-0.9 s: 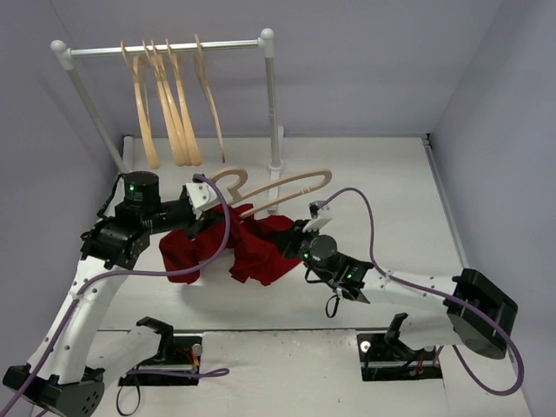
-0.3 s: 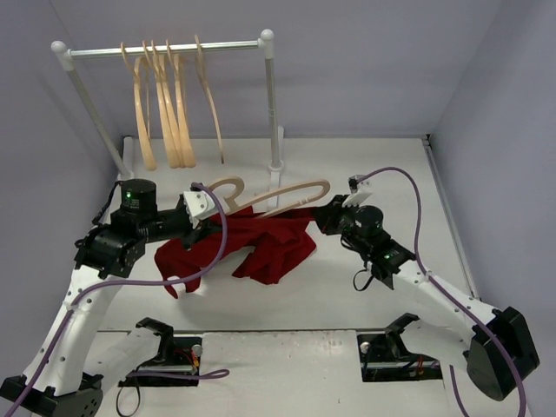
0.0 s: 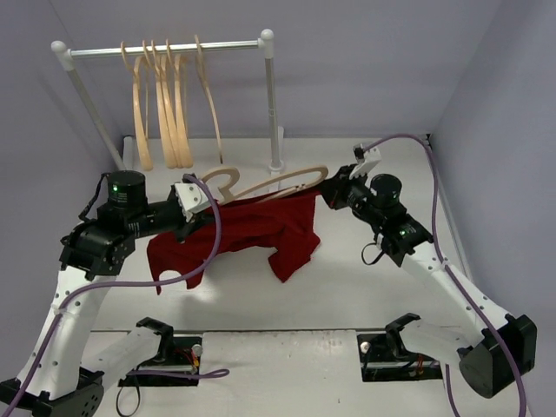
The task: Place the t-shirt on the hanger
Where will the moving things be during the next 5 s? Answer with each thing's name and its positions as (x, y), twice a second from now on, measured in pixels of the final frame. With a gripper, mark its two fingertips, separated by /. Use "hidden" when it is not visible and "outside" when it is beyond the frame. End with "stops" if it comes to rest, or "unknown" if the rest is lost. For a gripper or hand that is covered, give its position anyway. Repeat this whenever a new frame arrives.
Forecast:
red t-shirt: (240, 232) (240, 233) (245, 231) (252, 224) (255, 231) (256, 240) (261, 241) (262, 240) (268, 233) (281, 229) (297, 235)
beige hanger: (235, 202) (240, 206) (251, 211) (262, 210) (261, 212) (261, 216) (265, 217) (265, 215) (266, 202) (276, 192) (291, 192)
robot's left gripper: (215, 214)/(215, 215) (214, 218)/(214, 219) (224, 229)/(224, 229) (238, 217)/(238, 217) (234, 225)/(234, 225) (239, 230)/(239, 231) (243, 231)/(243, 232) (239, 225)/(240, 226) (211, 204)/(219, 221) (151, 169)/(181, 188) (152, 185)/(181, 200)
robot's right gripper: (318, 183)/(318, 183) (322, 183)/(322, 183) (325, 176)/(325, 176) (298, 156)/(298, 156) (279, 181)/(286, 175) (310, 173)/(327, 154) (304, 217)/(312, 193) (304, 221)/(304, 220) (308, 219)/(308, 218) (329, 193)/(329, 193) (333, 218)/(334, 218)

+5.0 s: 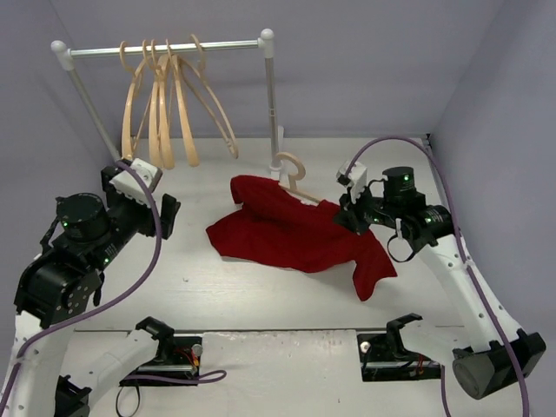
red t-shirt: (297, 235) (339, 164) (397, 122) (348, 148) (311, 191) (284, 185) (264, 165) (259, 165) stops
beige hanger: (291, 192) (356, 90) (422, 17) (360, 68) (310, 124) (273, 113) (243, 86) (235, 85) stops
robot's left gripper: (152, 185)/(181, 200) (161, 186)/(189, 199) (157, 180)/(186, 193) (157, 179)/(186, 192) (158, 185)/(187, 196) (155, 193)/(184, 203) (151, 210)/(180, 218) (150, 210)/(179, 217) (142, 211)/(172, 217) (129, 229)/(160, 233) (132, 239)/(162, 242)
robot's right gripper: (333, 218)/(334, 218) (367, 162)/(368, 162) (426, 84)/(428, 84) (368, 129)/(369, 128) (338, 176)/(339, 176) (290, 159)/(290, 158) (261, 108)/(261, 108) (246, 119)/(257, 115) (290, 134)/(325, 120) (368, 203)/(405, 199) (373, 199)/(409, 203)

